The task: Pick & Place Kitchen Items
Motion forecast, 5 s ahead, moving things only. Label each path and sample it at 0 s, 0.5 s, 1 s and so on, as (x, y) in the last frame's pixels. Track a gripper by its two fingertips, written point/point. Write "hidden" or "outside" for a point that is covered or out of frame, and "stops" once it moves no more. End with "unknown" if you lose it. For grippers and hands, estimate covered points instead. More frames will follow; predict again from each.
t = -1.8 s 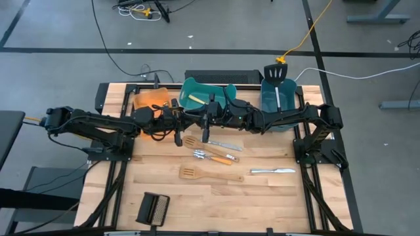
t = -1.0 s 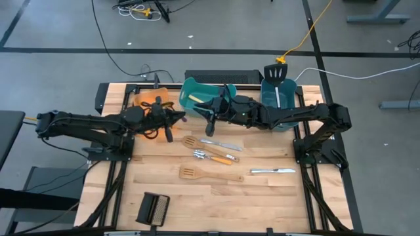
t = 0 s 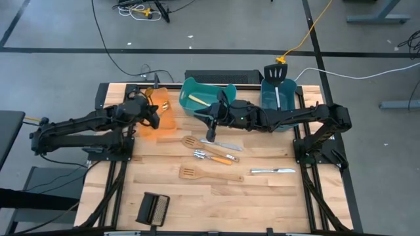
blue-handled spoon: (152, 103) (148, 103) (146, 106) (148, 108) (151, 112) (152, 113) stops
robot's left gripper: (158, 107)/(158, 107) (152, 110)/(152, 110) (150, 115)/(150, 115) (152, 118)/(152, 118) (155, 121)/(155, 121) (156, 121)/(156, 121) (153, 120)/(154, 121) (153, 118)/(156, 120) (159, 113)/(162, 114) (165, 111)/(168, 113) (170, 115)/(172, 118)
robot's right gripper: (194, 115)/(195, 111) (194, 116)/(195, 112) (194, 116)/(195, 112) (194, 116)/(195, 112) (194, 116)/(195, 112) (194, 116)/(196, 113) (194, 116)/(196, 113) (195, 118)/(196, 114) (199, 126)/(200, 122) (207, 140)/(207, 136) (213, 151)/(214, 147)

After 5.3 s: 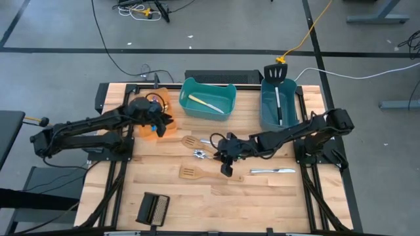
robot's left gripper: (172, 118)/(174, 121) (175, 122)/(176, 126) (178, 126)/(179, 130) stops
robot's right gripper: (213, 158)/(214, 154) (213, 163)/(214, 160) (211, 167)/(211, 164) (210, 160)/(211, 158) (208, 161)/(209, 158) (203, 163)/(204, 160) (207, 159)/(208, 156) stops

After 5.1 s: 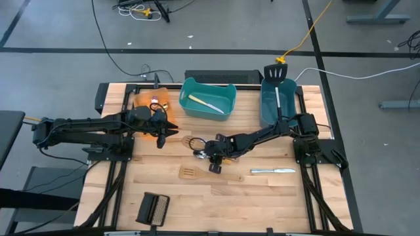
steel spoon with wooden handle: (212, 157) (212, 158) (212, 158) (212, 158) (212, 157) (210, 152) (202, 140) (194, 130) (189, 120) (189, 116) (189, 114)
robot's left gripper: (178, 128)/(179, 132) (178, 128)/(179, 132) (178, 128)/(179, 132) (178, 128)/(179, 132) (178, 128)/(179, 132) (178, 128)/(179, 132) (179, 126)/(180, 131) (182, 122)/(183, 126) (183, 115)/(183, 120) (183, 114)/(183, 119) (183, 112)/(182, 120)
robot's right gripper: (209, 159)/(210, 154) (209, 159)/(210, 154) (210, 160)/(211, 155) (211, 159)/(212, 157) (211, 159)/(211, 157) (207, 151)/(208, 149) (201, 139)/(201, 137) (192, 131)/(192, 129) (187, 120)/(188, 118) (187, 112)/(187, 110) (187, 111)/(187, 109)

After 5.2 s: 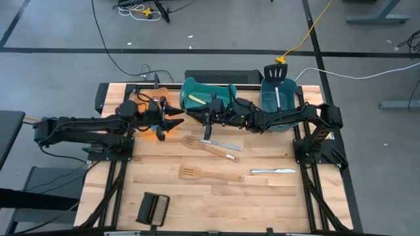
steel spoon with wooden handle: (189, 113) (189, 113) (189, 113) (189, 113) (189, 113) (189, 113) (186, 111) (177, 107) (161, 103) (149, 101) (145, 103)
robot's left gripper: (185, 112)/(185, 120) (193, 116)/(193, 123) (197, 115)/(196, 122) (201, 113)/(201, 121) (203, 118)/(203, 120) (203, 118)/(203, 120) (199, 115)/(199, 117) (185, 109)/(186, 111) (166, 108)/(168, 109) (154, 108)/(156, 109) (148, 111)/(150, 111)

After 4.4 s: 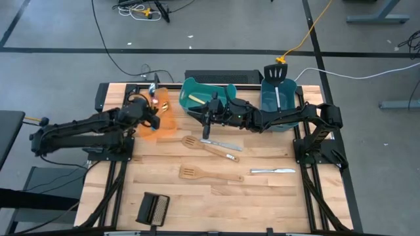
steel spoon with wooden handle: (150, 101) (145, 103) (147, 105) (149, 108) (151, 111) (153, 113) stops
robot's left gripper: (156, 108)/(158, 109) (148, 110)/(150, 111) (147, 114)/(150, 115) (148, 120)/(150, 121) (148, 124)/(151, 125) (151, 122)/(153, 123) (151, 122)/(154, 123) (150, 121)/(156, 124) (155, 116)/(161, 120) (160, 114)/(165, 118) (167, 117)/(171, 122)
robot's right gripper: (187, 113)/(188, 109) (187, 113)/(189, 110) (188, 114)/(189, 110) (188, 115)/(189, 111) (188, 115)/(189, 111) (188, 115)/(189, 111) (188, 115)/(189, 111) (188, 116)/(190, 112) (195, 128)/(196, 125) (204, 147)/(205, 143) (211, 155)/(211, 151)

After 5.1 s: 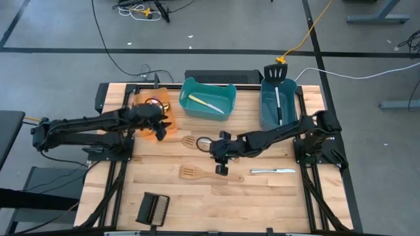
robot's left gripper: (168, 118)/(171, 124) (172, 125)/(175, 131) (175, 131)/(176, 137) stops
robot's right gripper: (211, 156)/(211, 153) (211, 154)/(211, 151) (210, 149)/(211, 146) (208, 148)/(209, 145) (207, 148)/(209, 145) (208, 150)/(210, 147) (208, 152)/(209, 149) (209, 151)/(210, 148) (208, 152)/(210, 147) (209, 150)/(211, 145) (211, 152)/(213, 147)

